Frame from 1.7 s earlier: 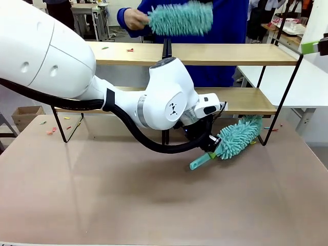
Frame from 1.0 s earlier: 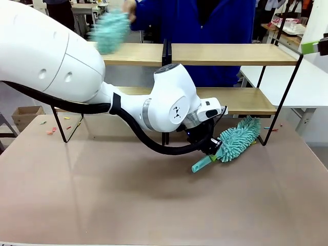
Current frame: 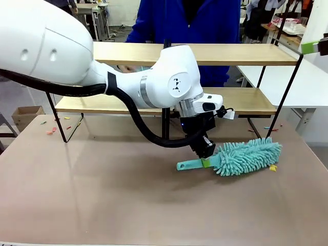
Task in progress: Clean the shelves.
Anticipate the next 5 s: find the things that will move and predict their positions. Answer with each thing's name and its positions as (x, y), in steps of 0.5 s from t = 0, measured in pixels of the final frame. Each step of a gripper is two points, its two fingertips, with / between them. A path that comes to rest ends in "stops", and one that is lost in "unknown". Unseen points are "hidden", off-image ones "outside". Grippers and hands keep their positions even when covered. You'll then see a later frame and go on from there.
teal microfiber duster: (237, 159) (246, 143) (227, 130) (213, 125) (179, 114) (142, 103) (160, 121) (178, 131) (195, 140) (209, 143) (221, 132)
yellow paper scrap: (273, 168) (276, 175) (277, 178) stops
robot's left gripper: (207, 166)/(205, 165) (214, 161)/(212, 160) (194, 149)/(192, 148) (189, 150)/(187, 149) (146, 155)/(145, 153) (103, 134)/(101, 132) (116, 148)/(115, 146) (142, 176)/(140, 174) (153, 175)/(152, 174) (184, 155)/(182, 154) (202, 146)/(199, 145)

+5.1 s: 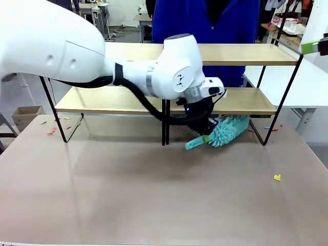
teal microfiber duster: (224, 130) (232, 125) (234, 129) (231, 139) (225, 153) (227, 148) (207, 136) (162, 126) (129, 118) (95, 95) (20, 69)
pink paper scrap: (251, 130) (251, 130) hidden hidden hidden hidden (260, 196) stops
robot's left gripper: (206, 142)/(204, 141) (217, 134)/(214, 133) (216, 141)/(214, 139) (208, 144)/(206, 142) (192, 152)/(191, 150) (183, 169)/(183, 166) (169, 143)/(168, 141) (92, 150)/(92, 148) (99, 155)/(99, 153) (54, 124)/(54, 122) outside

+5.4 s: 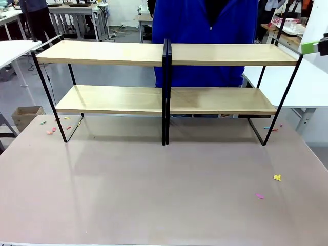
teal microfiber duster: hidden hidden hidden hidden hidden (16, 159) (55, 164) (94, 169) (103, 177) (107, 180) (107, 180)
robot's left gripper: outside outside outside outside outside outside outside (36, 172)/(39, 171) (46, 166)/(55, 160) outside outside/(0, 120)
robot's right gripper: (324, 40)/(301, 50) (324, 40)/(301, 50) (324, 40)/(301, 50) (324, 40)/(301, 50) (262, 82)/(253, 85) (273, 138)/(273, 130) (302, 157)/(296, 150) (294, 155)/(289, 148) (295, 156)/(290, 149) (295, 156)/(290, 149) (307, 141)/(311, 123)

